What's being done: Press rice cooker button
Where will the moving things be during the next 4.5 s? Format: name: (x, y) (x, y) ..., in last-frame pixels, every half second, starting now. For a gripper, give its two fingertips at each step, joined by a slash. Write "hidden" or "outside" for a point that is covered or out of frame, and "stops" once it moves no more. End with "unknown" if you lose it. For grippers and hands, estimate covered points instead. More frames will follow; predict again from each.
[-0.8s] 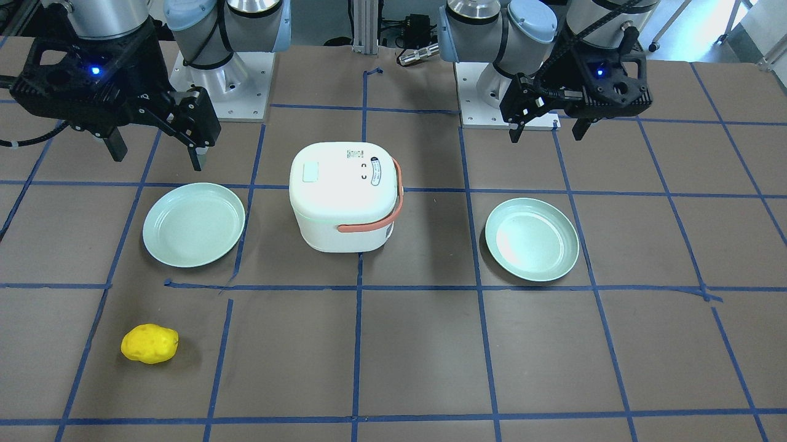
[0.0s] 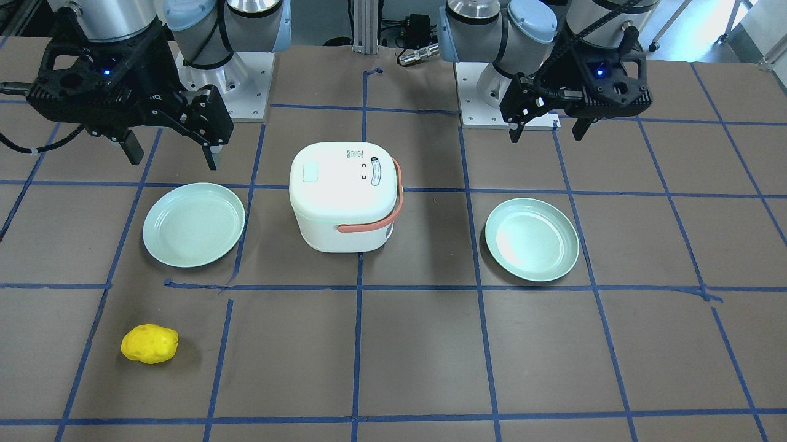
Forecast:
white rice cooker lid: (343, 179) (343, 179) (343, 179) (343, 179) (343, 179) (344, 177) (345, 173) (348, 169) (365, 159) (382, 149)
left gripper: (135, 163)/(213, 169) (139, 162)/(214, 168) (148, 161)/(218, 167) (250, 156)/(276, 158) (285, 168)/(299, 169) (294, 176)/(309, 175) (284, 178)/(311, 177) (272, 180)/(310, 179) (213, 177)/(268, 177) (154, 174)/(225, 174)

